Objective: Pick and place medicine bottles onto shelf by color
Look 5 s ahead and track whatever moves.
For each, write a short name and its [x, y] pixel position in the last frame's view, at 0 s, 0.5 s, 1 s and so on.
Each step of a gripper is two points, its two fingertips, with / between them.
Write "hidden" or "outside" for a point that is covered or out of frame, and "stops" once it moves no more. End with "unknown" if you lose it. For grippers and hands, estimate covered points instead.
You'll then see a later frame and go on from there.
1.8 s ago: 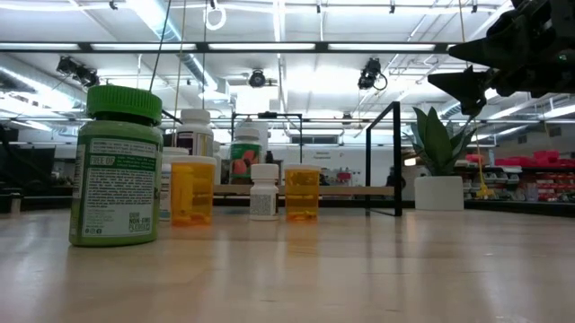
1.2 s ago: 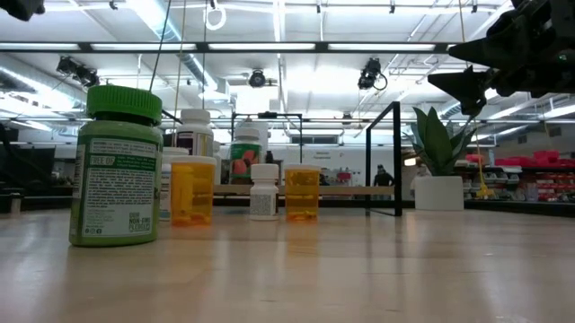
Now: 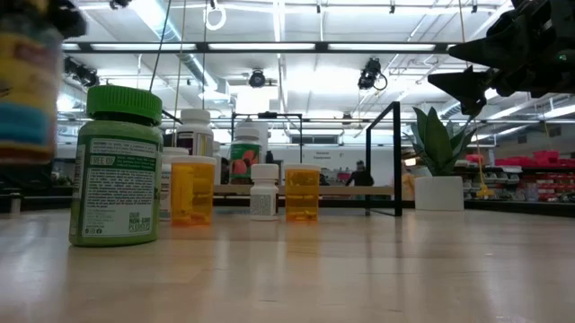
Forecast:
yellow fish oil bottle: [13, 76] [143, 57] [220, 73] [247, 89] [258, 111] [248, 130] [242, 140] [240, 143] [240, 144] stops
robot's left gripper: [23, 92]/outside [153, 65]/[144, 43] [222, 82]/[221, 69] [249, 92]/[250, 82] [259, 114]/[258, 108] [248, 133]/[245, 130] [244, 142]/[240, 140] [241, 142]/[237, 140] [240, 142]/[237, 140] [238, 141]/[236, 139] [230, 133]/[225, 134]

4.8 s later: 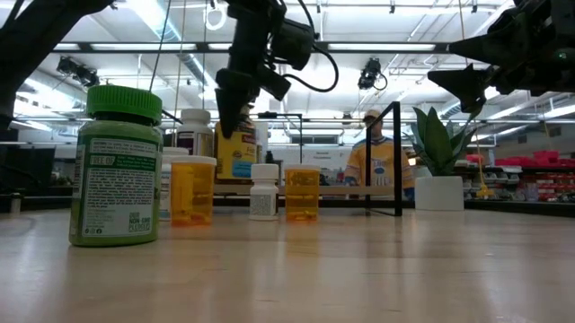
robot's left gripper: [230, 136]/[225, 137] [230, 123]/[226, 123] [229, 95]/[227, 94] [243, 64]/[240, 47] [209, 106]/[199, 95] [182, 115]/[167, 109] [177, 104]/[162, 96] [172, 70]/[158, 53] [159, 68]/[152, 55] [148, 64]/[142, 54] [150, 82]/[145, 76]
robot's right gripper: [447, 50]/[426, 77] [447, 50]/[426, 77] [447, 51]/[426, 77] [447, 50]/[426, 77] [447, 50]/[426, 77] [447, 50]/[426, 77] [447, 45]/[426, 73] [443, 5]/[424, 42] [358, 1]/[357, 35] [300, 77]/[304, 95] [285, 133]/[285, 141]

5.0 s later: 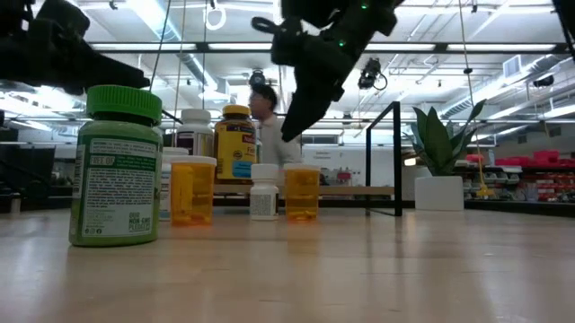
orange pill bottle: [302, 193] [302, 193] [302, 193] [302, 193] [302, 193] [302, 193] [303, 192] [309, 180] [310, 161] [296, 146] [292, 151]
robot's left gripper: [150, 82]/[145, 76] [150, 84]/[145, 78] [150, 89]/[145, 83] [150, 90]/[145, 85] [148, 92]/[142, 87] stops
robot's right gripper: [285, 133]/[285, 141] [293, 162]/[282, 164] [307, 193]/[292, 186] [300, 203]/[288, 196] [304, 217]/[293, 209] [297, 216]/[288, 208] [296, 215]/[289, 209] [310, 214]/[301, 208] [305, 181]/[298, 179] [288, 161]/[285, 160] [277, 159]/[277, 160]

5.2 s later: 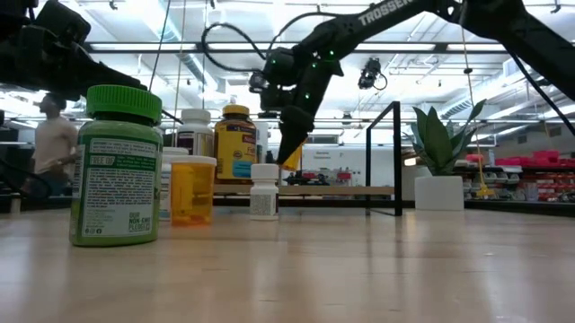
orange pill bottle: [291, 153] [296, 159] [300, 164] [305, 169] stops
robot's left gripper: [148, 94]/[141, 90] [148, 94]/[141, 90] [148, 94]/[141, 90] [148, 94]/[141, 90] [148, 95]/[141, 90] [147, 96]/[142, 88] [149, 90]/[143, 81] stops
robot's right gripper: [278, 163]/[278, 163] [291, 181]/[292, 181] [294, 184]/[296, 182] [283, 163]/[285, 163] [285, 137]/[288, 137] [300, 121]/[302, 122] [319, 131]/[321, 132] [321, 131]/[322, 132] [316, 106]/[318, 107] [318, 140]/[319, 140] [320, 171]/[322, 168]

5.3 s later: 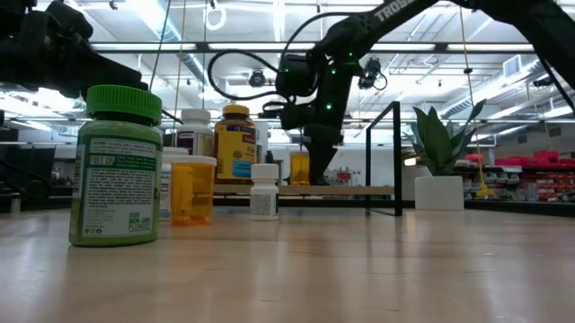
orange pill bottle: [300, 169] [287, 169] [283, 169] [279, 169] stops
robot's right gripper: [311, 185]/[314, 182] [295, 180]/[300, 178] [284, 175]/[289, 173] [291, 171]/[295, 167] [274, 145]/[275, 148] [249, 111]/[248, 116] [221, 56]/[222, 72] [217, 47]/[217, 65] [237, 91]/[235, 98] [249, 103]/[246, 109] [268, 118]/[265, 121]

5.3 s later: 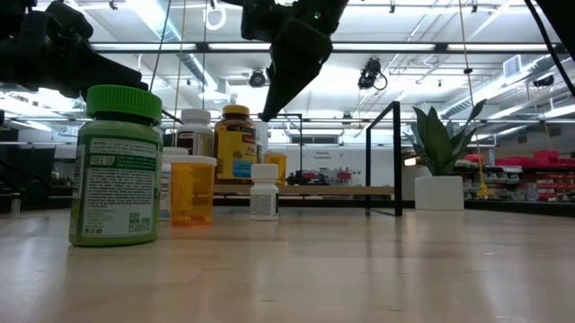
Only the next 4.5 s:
small white medicine bottle: [264, 192] [264, 192] [264, 192] [264, 192] [264, 192] [264, 192] [270, 181] [285, 156] [307, 150] [310, 161]
robot's right gripper: [267, 117]/[265, 121] [265, 116]/[263, 119] [264, 115]/[262, 120] [264, 124]/[262, 128] [253, 162]/[251, 160] [257, 180]/[256, 177] [267, 179]/[268, 177] [274, 106]/[276, 108] [298, 140]/[303, 141] [302, 152]/[308, 152]

